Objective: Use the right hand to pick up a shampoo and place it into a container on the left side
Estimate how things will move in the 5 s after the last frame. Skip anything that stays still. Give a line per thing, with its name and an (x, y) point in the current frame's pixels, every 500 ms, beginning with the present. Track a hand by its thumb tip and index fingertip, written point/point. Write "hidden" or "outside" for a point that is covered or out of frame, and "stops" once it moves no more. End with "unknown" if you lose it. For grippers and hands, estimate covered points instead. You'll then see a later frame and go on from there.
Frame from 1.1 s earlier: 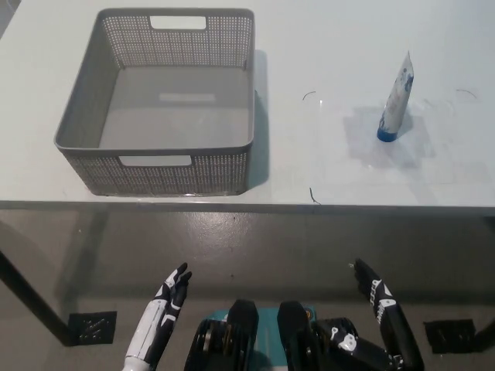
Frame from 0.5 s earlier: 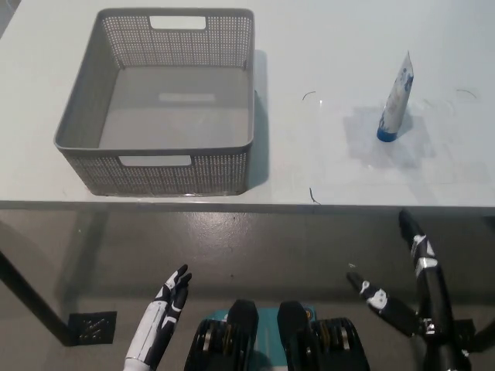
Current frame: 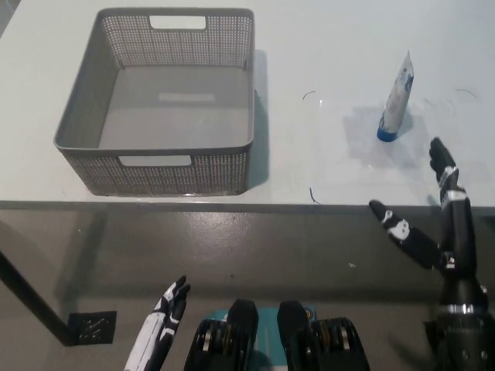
white shampoo tube with blue cap: (396, 101) (396, 101) (396, 101) (396, 101) (396, 101) (396, 101) (396, 101) (395, 100) (396, 103) (400, 112) (413, 114)
left robot hand: (183, 300)/(185, 277) (180, 314)/(182, 290) (179, 317)/(182, 293) (178, 318)/(181, 294) (176, 318)/(180, 293) (176, 315)/(180, 290) (179, 311)/(183, 286) (180, 310)/(185, 283) (182, 309)/(187, 282) (182, 308)/(187, 280) (183, 305)/(188, 277)
right robot hand: (371, 202)/(436, 138) (369, 155)/(430, 98) (374, 137)/(430, 89) (383, 130)/(440, 87) (384, 118)/(436, 84) (381, 111)/(428, 86) (370, 109)/(418, 83) (357, 97)/(409, 72) (359, 91)/(398, 70) (383, 94)/(385, 82) (400, 88)/(395, 72)

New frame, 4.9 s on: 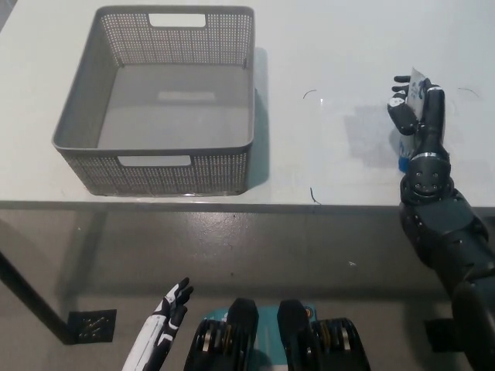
white shampoo tube with blue cap: (413, 119) (412, 94) (393, 19) (281, 21) (200, 56) (191, 108) (139, 150) (138, 149) (138, 149) (135, 151) (140, 150)
left robot hand: (183, 306)/(188, 278) (184, 301)/(188, 273) (183, 300)/(187, 271) (184, 302)/(188, 273) (187, 305)/(192, 277) (194, 311)/(200, 284) (196, 313)/(202, 285) (196, 311)/(202, 284) (195, 311)/(200, 286) (185, 307)/(190, 283) (176, 306)/(180, 284)
right robot hand: (400, 93)/(394, 78) (400, 67)/(397, 49) (377, 0)/(378, 0) (259, 0)/(260, 0) (166, 11)/(174, 3) (141, 40)/(163, 11) (127, 70)/(179, 20) (189, 0)/(263, 0) (324, 115)/(392, 62) (381, 272)/(439, 210) (356, 319)/(398, 266)

